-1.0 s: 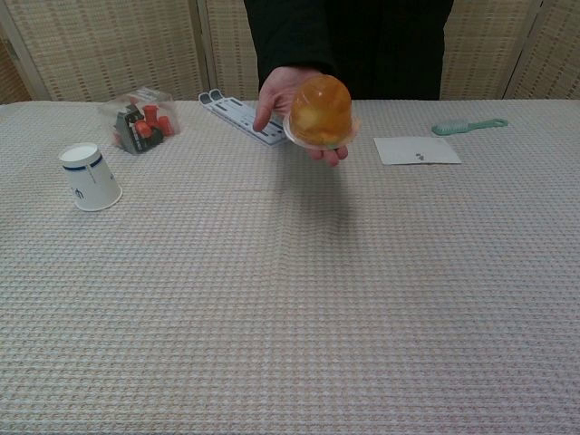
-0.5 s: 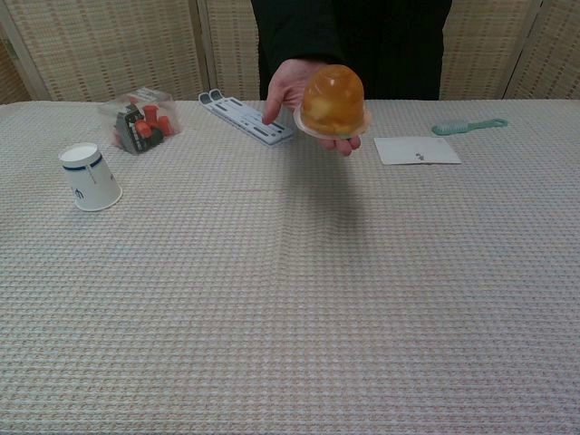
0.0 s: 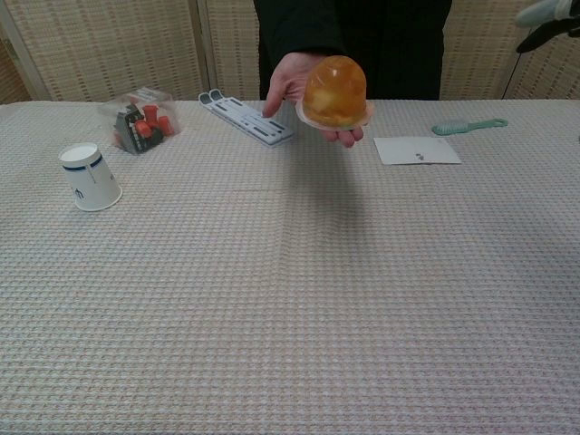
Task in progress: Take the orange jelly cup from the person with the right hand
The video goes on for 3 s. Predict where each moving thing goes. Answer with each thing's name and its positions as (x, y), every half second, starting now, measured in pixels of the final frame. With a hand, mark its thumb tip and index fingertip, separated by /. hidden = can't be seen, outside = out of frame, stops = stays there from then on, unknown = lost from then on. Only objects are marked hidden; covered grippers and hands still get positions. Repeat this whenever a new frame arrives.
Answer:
orange jelly cup: (334, 94) (333, 97) (329, 99) (339, 93) (399, 57) (457, 157) (447, 205)
human hand: (266, 115)/(331, 140) (277, 123)/(329, 143) (268, 127)/(325, 146) (258, 124)/(324, 144) (255, 125)/(322, 142) (255, 118)/(324, 132) (249, 114)/(316, 130)
robot hand: (578, 139)/(517, 22) (392, 127)/(332, 25) (338, 123)/(296, 48) (337, 109)/(308, 76) (395, 73)/(364, 36) (454, 170)/(425, 142) (450, 215)/(412, 169)

